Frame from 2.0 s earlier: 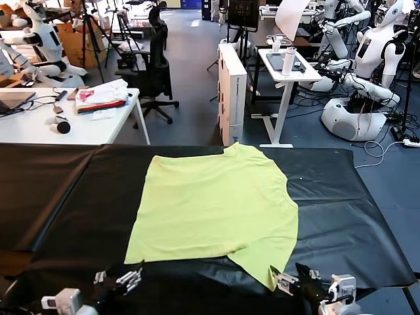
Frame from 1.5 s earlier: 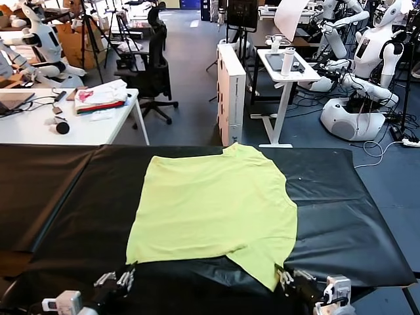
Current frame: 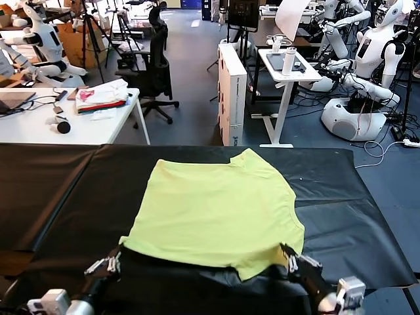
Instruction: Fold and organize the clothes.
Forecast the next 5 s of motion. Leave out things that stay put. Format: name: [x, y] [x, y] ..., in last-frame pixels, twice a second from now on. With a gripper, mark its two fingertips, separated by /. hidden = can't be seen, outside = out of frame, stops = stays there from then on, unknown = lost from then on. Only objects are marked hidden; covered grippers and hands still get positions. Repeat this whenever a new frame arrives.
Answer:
lime green t-shirt: [217, 213] [217, 200] [218, 196] [218, 196] [218, 196] [218, 196] [218, 197] [218, 198] [216, 203] [213, 211] [211, 215]
robot's left gripper: [127, 238]/[130, 237] [134, 208]/[136, 207] [138, 200]/[140, 199] [137, 199]/[142, 198] [125, 210]/[148, 207] [125, 225]/[149, 222] [130, 223]/[147, 221] [135, 224]/[138, 223] [123, 237]/[126, 237] [107, 251]/[124, 249] [95, 238]/[123, 233]
robot's right gripper: [279, 220]/[276, 220] [274, 197]/[272, 197] [275, 196]/[273, 197] [283, 192]/[263, 195] [305, 222]/[280, 230] [306, 229]/[284, 236] [297, 229]/[291, 231] [299, 238]/[297, 238] [291, 253]/[288, 254] [302, 250]/[276, 262] [304, 209]/[279, 213]

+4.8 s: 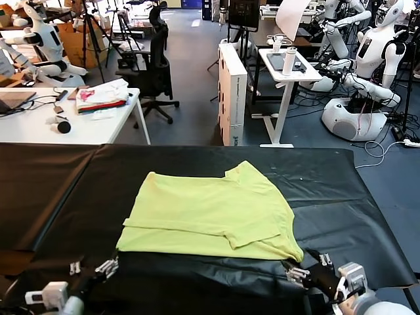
lime green t-shirt: [211, 215] [211, 215] [211, 215] [211, 215] [211, 215] [211, 215] [211, 215] [210, 215] [209, 214] [210, 220] [210, 226]
robot's left gripper: [91, 248]/[120, 245] [117, 202]/[141, 197] [135, 182]/[154, 177] [138, 167]/[157, 163] [140, 170]/[159, 167] [141, 173]/[159, 170] [152, 173]/[156, 172] [151, 170]/[154, 170] [142, 172]/[145, 172] [140, 185]/[143, 185] [135, 208]/[138, 208]
robot's right gripper: [303, 229]/[276, 236] [291, 188]/[269, 191] [276, 168]/[255, 171] [273, 167]/[253, 168] [273, 169]/[253, 171] [270, 170]/[255, 172] [261, 169]/[259, 170] [262, 163]/[260, 163] [273, 176]/[271, 176] [278, 200]/[276, 201] [280, 218]/[278, 218]

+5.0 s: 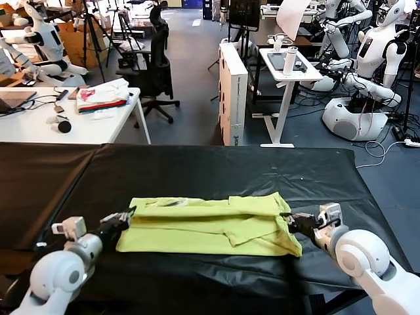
robot's left gripper: [135, 208]/[138, 208] [135, 223]/[138, 222] [127, 226]/[138, 225] [109, 222]/[133, 218] [120, 202]/[142, 198] [121, 204]/[143, 199] [129, 204]/[145, 201] [132, 200]/[135, 199] [121, 200]/[137, 197] [114, 213]/[133, 208] [117, 224]/[135, 219]
robot's right gripper: [280, 218]/[278, 218] [279, 223]/[277, 224] [282, 218]/[271, 221] [294, 197]/[271, 201] [287, 191]/[265, 192] [283, 196]/[261, 197] [274, 197]/[269, 197] [275, 195]/[273, 195] [284, 178]/[266, 179] [297, 187]/[270, 198] [305, 204]/[278, 215]

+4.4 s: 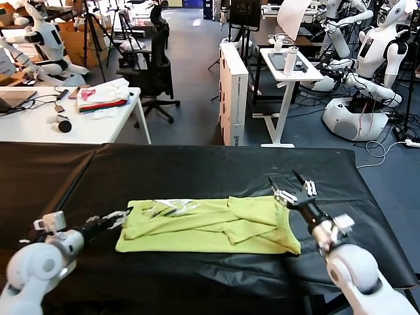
lime green t-shirt: [208, 225] [208, 225] [208, 225] [208, 225] [206, 225] [197, 225] [183, 224] [190, 224] [206, 224] [212, 224] [213, 225]
robot's left gripper: [114, 211]/[134, 207] [117, 221]/[135, 216] [122, 227]/[139, 221] [129, 228]/[145, 223] [132, 229]/[148, 224] [137, 226]/[139, 226] [102, 217]/[105, 217] [149, 215]/[151, 214] [211, 216]/[213, 215] [233, 218]/[235, 218] [238, 221]/[240, 221]
robot's right gripper: [293, 179]/[268, 189] [305, 203]/[278, 214] [307, 205]/[279, 215] [305, 205]/[278, 215] [303, 204]/[276, 214] [302, 203]/[274, 212] [302, 203]/[274, 211] [312, 208]/[284, 215] [312, 220]/[283, 228] [310, 221]/[281, 228] [309, 221]/[280, 228]

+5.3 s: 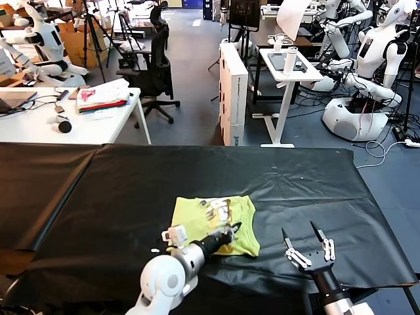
lime green t-shirt: [214, 226] [214, 226] [214, 226] [214, 226] [214, 226] [214, 226] [210, 226] [205, 225] [162, 219] [131, 206] [146, 205]
robot's left gripper: [243, 227]/[246, 226] [242, 229]/[261, 226] [217, 202]/[237, 199] [161, 199]/[183, 198] [151, 208]/[173, 206] [166, 218]/[185, 213] [174, 222]/[189, 217] [181, 218]/[183, 218] [136, 206]/[139, 205] [96, 181]/[99, 181] [194, 196]/[196, 195]
robot's right gripper: [307, 220]/[279, 227] [296, 218]/[268, 229] [270, 220]/[247, 235] [277, 214]/[253, 228] [311, 214]/[283, 217] [320, 213]/[290, 215] [319, 212]/[289, 215] [317, 213]/[288, 216] [310, 214]/[281, 217] [308, 215]/[280, 218] [303, 219]/[275, 223]

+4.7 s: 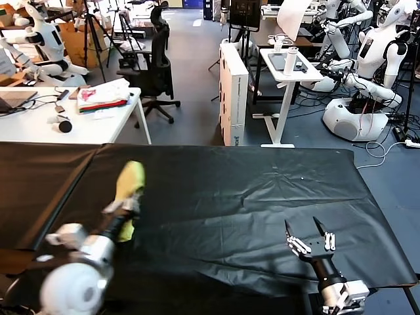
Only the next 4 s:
lime green t-shirt: [129, 201] [158, 207] [188, 214] [188, 214] [205, 215] [220, 215] stops
robot's left gripper: [131, 187]/[134, 186] [215, 203]/[220, 202] [195, 195]/[218, 195] [160, 188]/[184, 186] [140, 187]/[165, 184] [137, 194]/[162, 192] [117, 221]/[145, 224] [108, 255]/[138, 256] [110, 258]/[140, 260]
robot's right gripper: [310, 217]/[282, 219] [289, 220]/[263, 225] [253, 220]/[232, 221] [227, 219]/[214, 219] [238, 216]/[236, 216] [281, 208]/[267, 209] [333, 217]/[301, 221] [330, 259]/[297, 261] [329, 263]/[296, 265]

